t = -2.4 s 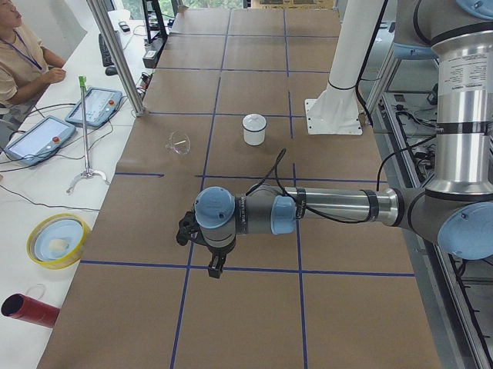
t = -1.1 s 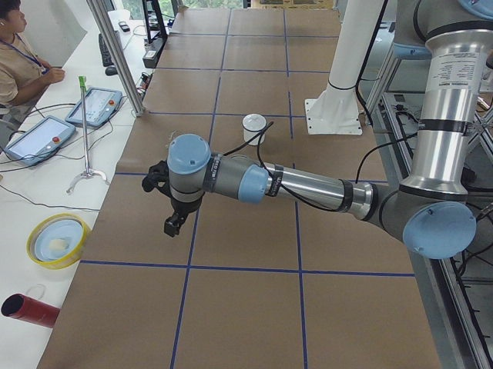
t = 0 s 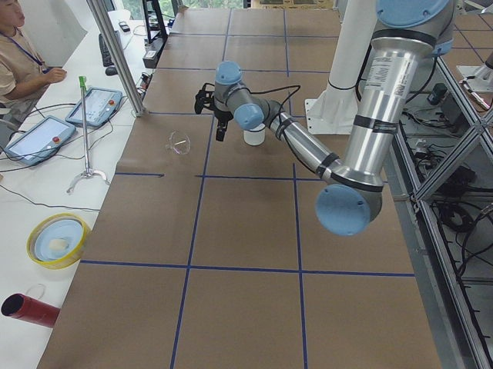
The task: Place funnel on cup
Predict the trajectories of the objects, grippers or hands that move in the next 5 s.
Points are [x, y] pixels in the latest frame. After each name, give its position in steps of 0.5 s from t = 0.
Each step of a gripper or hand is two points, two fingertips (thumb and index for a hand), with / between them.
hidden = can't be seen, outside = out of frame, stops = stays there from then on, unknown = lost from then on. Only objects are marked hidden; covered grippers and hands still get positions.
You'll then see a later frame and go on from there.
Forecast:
white round lid: [254, 121] [254, 121] [254, 121] [254, 121] [254, 121] [254, 121] [253, 125] [249, 135] [244, 144] [244, 151] [246, 156]
robot's left gripper: [220, 142]/[225, 123] [246, 114]/[246, 99] [254, 117]/[252, 104] [255, 121]/[253, 108] [255, 121]/[254, 113] [255, 122]/[254, 115] [255, 120]/[255, 115] [250, 114]/[251, 109] [248, 136]/[249, 131] [244, 158]/[246, 152] [248, 164]/[251, 158]

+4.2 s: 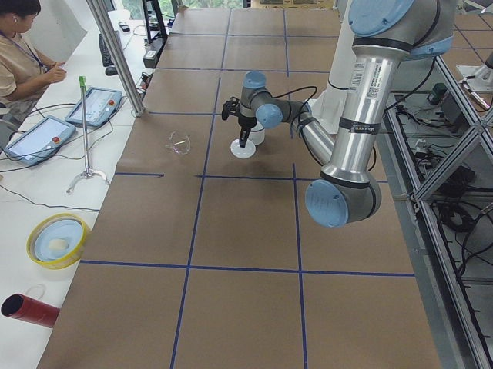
white round lid: [243, 148] [245, 153] [247, 158] [249, 163] stops
clear glass funnel: [179, 143] [179, 143] [179, 143] [179, 143] [179, 143] [179, 143] [179, 143] [179, 143] [179, 141] [180, 126] [181, 111]
human hand on the left: [61, 65]/[66, 71] [58, 65]/[63, 70] [56, 64]/[60, 70] [53, 64]/[57, 70] [52, 65]/[55, 70] [51, 66]/[54, 71] [50, 65]/[53, 70] [50, 66]/[53, 71] [50, 68]/[53, 73] [46, 56]/[51, 60] [42, 43]/[49, 47]
robot's left gripper: [243, 146]/[245, 140] [247, 162]/[249, 157] [249, 163]/[251, 157] [240, 146]/[241, 130] [220, 124]/[213, 105] [205, 132]/[194, 117] [192, 139]/[181, 124] [179, 141]/[167, 126] [176, 141]/[166, 130] [167, 134]/[167, 133] [168, 111]/[167, 111]

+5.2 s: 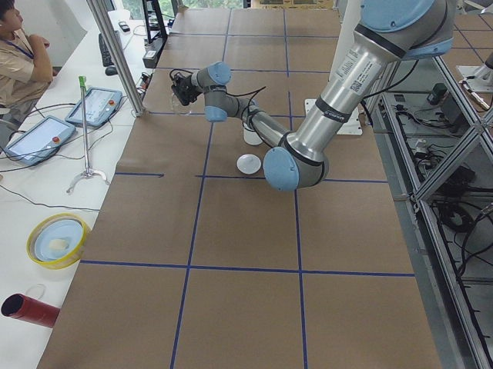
clear glass funnel: [181, 105] [206, 94] [231, 83] [243, 92] [248, 104] [252, 114] [254, 120] stops
human hand on the left: [41, 38]/[48, 42] [34, 32]/[42, 33] [26, 25]/[35, 25] [21, 19]/[27, 16] [17, 18]/[22, 14] [14, 21]/[18, 17] [60, 33]/[64, 33] [74, 42]/[78, 43] [79, 49]/[83, 50] stops
human hand on the right: outside outside [59, 62]/[63, 65] [58, 62]/[62, 66] [72, 49]/[76, 51] [95, 29]/[99, 26] [80, 48]/[87, 46] stops
robot's left gripper: [174, 98]/[174, 98] [197, 73]/[197, 72] [225, 69]/[224, 68] [241, 84]/[240, 84] [248, 96]/[248, 96] [250, 106]/[250, 106] [252, 113]/[252, 113] [252, 114]/[252, 113] [253, 116]/[251, 111] [244, 113]/[244, 100] [212, 138]/[221, 124]

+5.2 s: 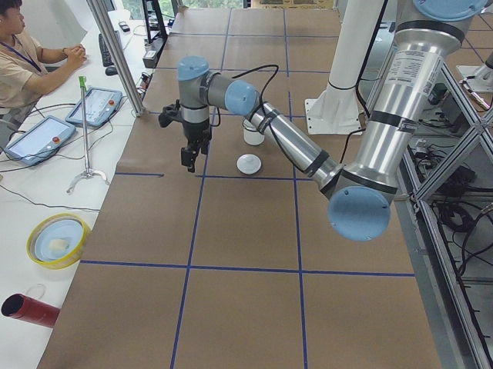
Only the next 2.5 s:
robot's left gripper: [196, 162]/[208, 147] [197, 245]/[209, 221] [236, 269]/[242, 241] [234, 273]/[240, 245] [227, 272]/[235, 244] [226, 269]/[234, 242]

